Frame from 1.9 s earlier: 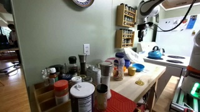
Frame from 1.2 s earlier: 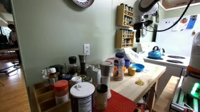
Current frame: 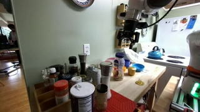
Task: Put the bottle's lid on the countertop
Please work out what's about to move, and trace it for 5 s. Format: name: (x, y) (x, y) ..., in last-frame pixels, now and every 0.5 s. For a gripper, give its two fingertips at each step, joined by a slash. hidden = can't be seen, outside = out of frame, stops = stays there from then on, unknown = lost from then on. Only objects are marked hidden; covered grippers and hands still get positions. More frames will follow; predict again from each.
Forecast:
gripper: (119, 46)/(129, 49) (114, 50)/(124, 55) (115, 52)/(124, 56) (115, 53)/(124, 57) (115, 53)/(124, 57) (115, 53)/(123, 57) (115, 53)/(125, 57) (116, 54)/(126, 57) (116, 54)/(126, 57) (115, 53)/(125, 57) (115, 54)/(124, 57)

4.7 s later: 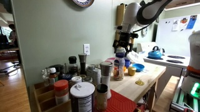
dark blue bottle lid: (120, 55) (120, 55) (119, 54) (119, 53) (121, 49) (126, 45) (129, 48) (133, 54) (133, 60) (132, 67) (131, 73)
gripper: (115, 53)/(125, 57) (116, 54)/(124, 57) (116, 53)/(123, 56) (116, 52)/(123, 55) (117, 48)/(124, 50) (125, 45)/(130, 46) (125, 45)/(130, 46) (130, 53)/(134, 55) (136, 59)/(138, 61) (135, 59)/(138, 61) (131, 71)/(132, 74)

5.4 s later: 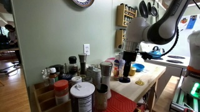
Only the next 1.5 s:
dark blue bottle lid: (124, 80) (126, 84) (124, 86) (124, 86)
gripper: (125, 78)/(124, 81) (126, 80)/(125, 86) (125, 76)/(124, 82) (126, 65)/(132, 70)

